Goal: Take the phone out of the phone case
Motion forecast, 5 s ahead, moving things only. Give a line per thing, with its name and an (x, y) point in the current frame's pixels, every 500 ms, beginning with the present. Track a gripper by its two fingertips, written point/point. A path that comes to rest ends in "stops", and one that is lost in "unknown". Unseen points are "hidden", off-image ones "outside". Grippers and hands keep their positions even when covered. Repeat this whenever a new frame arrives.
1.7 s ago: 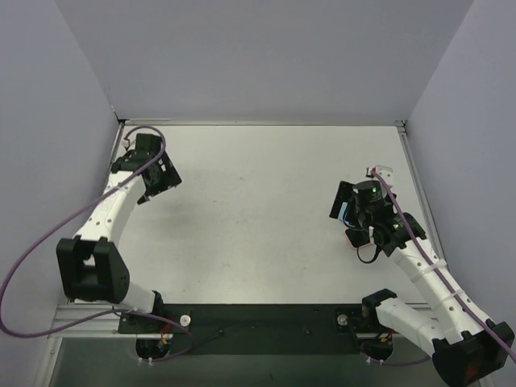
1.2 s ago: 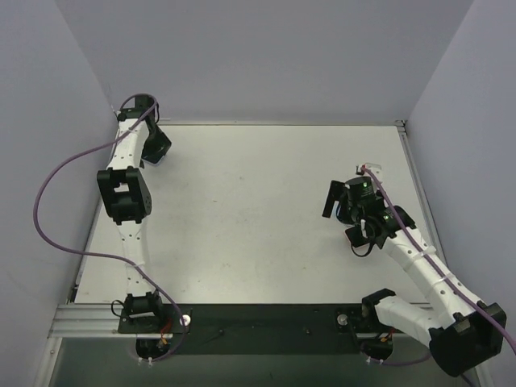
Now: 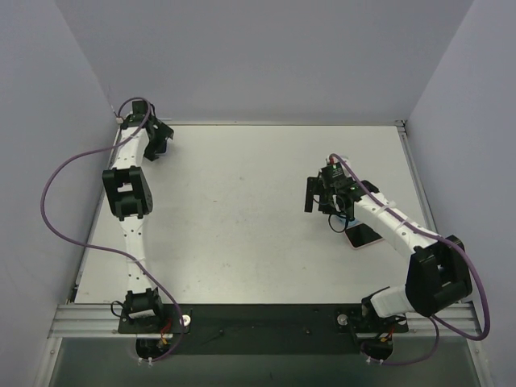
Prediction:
black phone: (150, 148) (150, 148) (150, 148) (142, 153) (132, 157) (128, 160) (125, 164) stops
lavender phone case: (150, 148) (150, 148) (150, 148) (142, 153) (132, 157) (128, 160) (125, 164) stops
robot's left gripper: (158, 158)/(170, 140) (156, 138)/(169, 120) (139, 139)/(151, 122) (139, 147)/(152, 130) (143, 168)/(159, 153) (112, 151)/(133, 139) (104, 170)/(126, 161) (108, 171)/(130, 163) (111, 170)/(132, 160) (115, 171)/(135, 160) (116, 168)/(137, 159)
robot's right gripper: (309, 208)/(339, 211) (306, 210)/(334, 213) (302, 212)/(330, 215) (299, 211)/(327, 214) (299, 208)/(328, 212) (299, 211)/(328, 215) (298, 212)/(326, 215) (291, 212)/(319, 216) (288, 213)/(316, 216) stops

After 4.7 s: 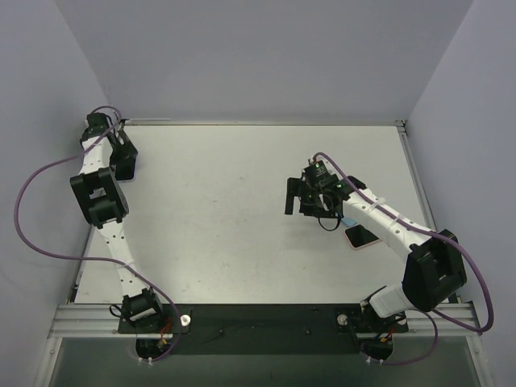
black phone: (126, 166) (127, 165) (135, 165) (155, 168) (188, 179) (206, 193) (240, 218) (249, 224) stops
lavender phone case: (126, 166) (127, 165) (135, 165) (155, 168) (188, 179) (206, 193) (240, 218) (249, 225) stops
robot's left gripper: (116, 171)/(135, 160) (116, 168)/(138, 160) (125, 166)/(147, 159) (150, 173)/(172, 168) (174, 181)/(196, 177) (204, 200)/(224, 197) (235, 226)/(258, 222) (231, 226)/(255, 222) (193, 199)/(217, 187) (183, 208)/(207, 196) (186, 221)/(209, 208)
robot's right gripper: (286, 212)/(315, 216) (285, 214)/(314, 217) (286, 214)/(315, 218) (289, 215)/(318, 218) (294, 217)/(324, 221) (300, 215)/(330, 220) (300, 229)/(328, 239) (292, 236)/(318, 246) (245, 226)/(274, 226) (238, 238)/(265, 233) (240, 236)/(260, 231)

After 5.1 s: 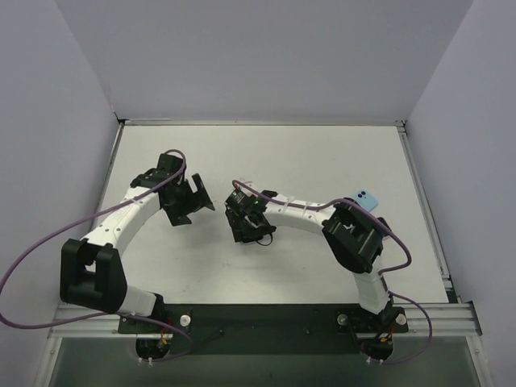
black phone: (249, 224) (251, 230) (251, 231) (250, 231) (249, 227) (253, 197) (255, 185) (252, 181) (247, 172) (242, 151) (238, 132)
lavender phone case: (249, 225) (251, 230) (251, 231) (250, 231) (249, 227) (253, 198) (255, 186) (252, 181) (247, 172) (242, 151) (238, 132)
robot's left gripper: (191, 222)/(214, 209) (223, 235)/(240, 220) (240, 231)/(251, 220) (243, 227)/(248, 222) (246, 222)/(247, 220) (252, 189)/(253, 188) (254, 175)/(255, 173) (252, 172)/(253, 171) (247, 164)/(247, 162) (241, 146)/(241, 144) (234, 121)/(232, 120)
robot's right gripper: (242, 239)/(262, 234) (242, 241)/(262, 238) (240, 244)/(259, 242) (239, 244)/(257, 245) (241, 236)/(264, 239) (269, 216)/(280, 223) (268, 205)/(272, 211) (267, 197)/(267, 199) (265, 187)/(265, 189) (264, 165)/(262, 167) (264, 139)/(260, 142)

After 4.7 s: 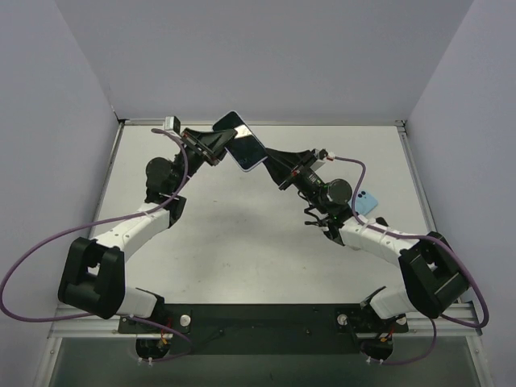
black phone: (240, 141) (237, 126) (233, 115) (237, 119) (241, 122) (241, 123) (246, 137) (262, 177) (286, 201) (296, 228) hidden
lavender phone case: (240, 141) (237, 126) (233, 115) (237, 119) (241, 122) (241, 123) (246, 137) (262, 178) (287, 201) (297, 228) hidden
robot's left gripper: (237, 132)/(236, 131) (232, 115)/(230, 114) (228, 105)/(226, 104) (229, 104)/(227, 102) (236, 110)/(233, 109) (240, 113)/(239, 112) (240, 113)/(238, 111) (257, 171)/(256, 167) (271, 222)/(274, 209) (255, 226)/(268, 215) (252, 243)/(267, 232)
robot's right gripper: (264, 150)/(261, 153) (263, 133)/(260, 136) (261, 122)/(257, 125) (263, 125)/(259, 128) (267, 137)/(266, 139) (263, 139)/(264, 142) (247, 142)/(248, 144) (264, 192)/(265, 193) (296, 209)/(297, 211) (299, 238)/(302, 239) (287, 248)/(290, 247)

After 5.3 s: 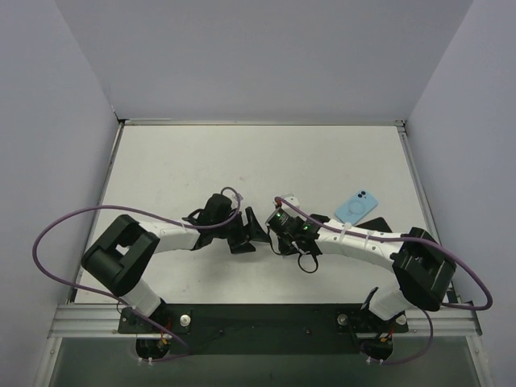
black phone: hidden hidden hidden hidden (277, 233) (277, 233) (276, 232) (273, 231) (264, 229) (257, 231) (255, 231)
lavender phone case: hidden hidden hidden hidden (277, 232) (277, 232) (279, 231) (277, 228) (268, 225) (260, 227) (258, 228)
robot's left gripper: (255, 248)/(270, 240) (261, 244)/(274, 237) (265, 245)/(276, 239) (267, 242)/(277, 239) (273, 241)/(281, 240) (269, 238)/(277, 238) (276, 237)/(276, 237) (274, 239)/(274, 239) (262, 230)/(263, 230) (255, 237)/(256, 237) (254, 237)/(255, 237)
robot's right gripper: (284, 248)/(287, 248) (281, 247)/(284, 247) (279, 247)/(281, 246) (279, 247)/(282, 246) (282, 247)/(285, 246) (278, 246)/(281, 246) (277, 246)/(280, 246) (278, 246)/(281, 246) (267, 237)/(270, 236) (261, 243)/(264, 242) (261, 246)/(269, 246)

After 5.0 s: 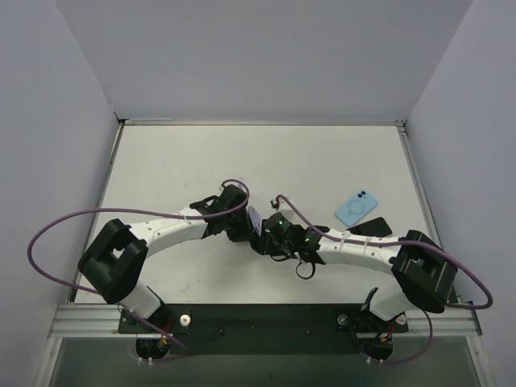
black phone: (255, 231) (252, 229) (253, 225) (248, 218) (253, 217) (249, 205) (242, 198) (244, 184) (246, 170) (243, 158) (190, 160)
lavender phone case: (258, 228) (256, 226) (264, 221) (293, 214) (317, 169) (319, 161) (341, 161) stops
robot's left gripper: (254, 237)/(255, 237) (252, 235)/(252, 235) (253, 232)/(254, 231) (248, 226)/(249, 226) (251, 225)/(252, 225) (248, 215)/(249, 215) (238, 204)/(239, 203) (239, 179)/(240, 179) (245, 175)/(246, 174) (244, 164)/(245, 164) (191, 167)/(192, 166)
robot's right gripper: (261, 246)/(269, 246) (260, 246)/(264, 246) (271, 241)/(273, 241) (295, 244)/(298, 244) (307, 186)/(309, 188) (315, 172)/(317, 174) (343, 163)/(356, 184) (343, 185)/(363, 205) (336, 224)/(360, 240) (335, 226)/(361, 241) (345, 224)/(371, 240)

